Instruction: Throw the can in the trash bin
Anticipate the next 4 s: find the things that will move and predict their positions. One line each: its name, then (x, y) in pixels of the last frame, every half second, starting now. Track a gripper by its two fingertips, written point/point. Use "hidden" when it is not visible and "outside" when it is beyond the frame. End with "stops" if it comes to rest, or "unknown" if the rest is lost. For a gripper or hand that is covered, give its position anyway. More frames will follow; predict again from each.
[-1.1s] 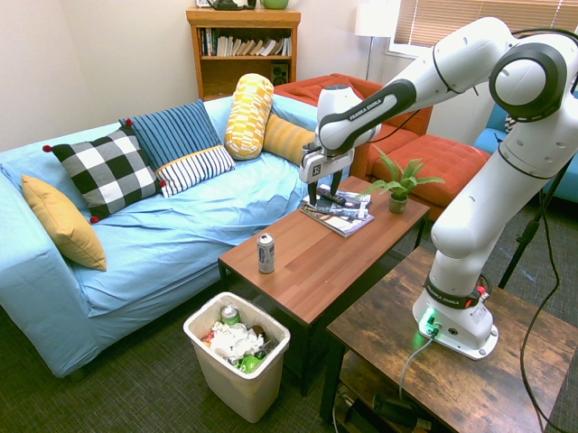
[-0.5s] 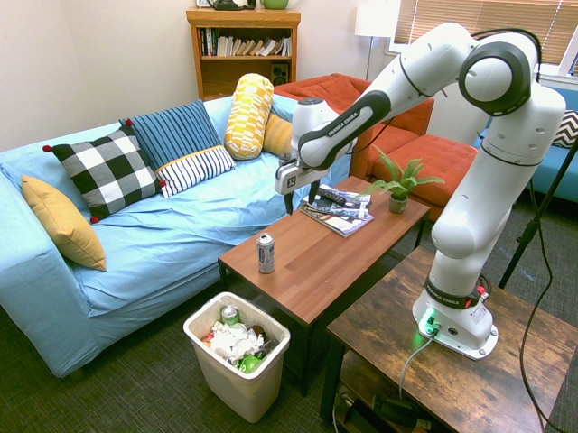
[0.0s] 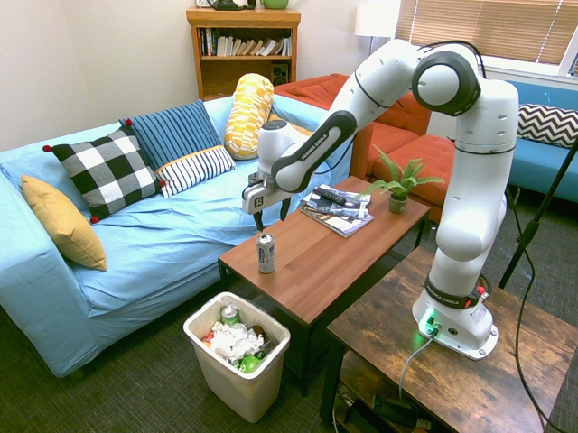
silver drink can: (266, 253) (266, 253) (266, 253) (266, 253) (262, 254) (246, 259) (241, 280) (237, 302) (234, 315)
robot gripper: (261, 232)/(283, 221) (260, 245)/(281, 234) (258, 257)/(279, 246) (258, 259)/(277, 248) (257, 257)/(268, 250) (240, 261)/(252, 254) (231, 278)/(247, 269) (223, 295)/(242, 284) (219, 305)/(239, 293)

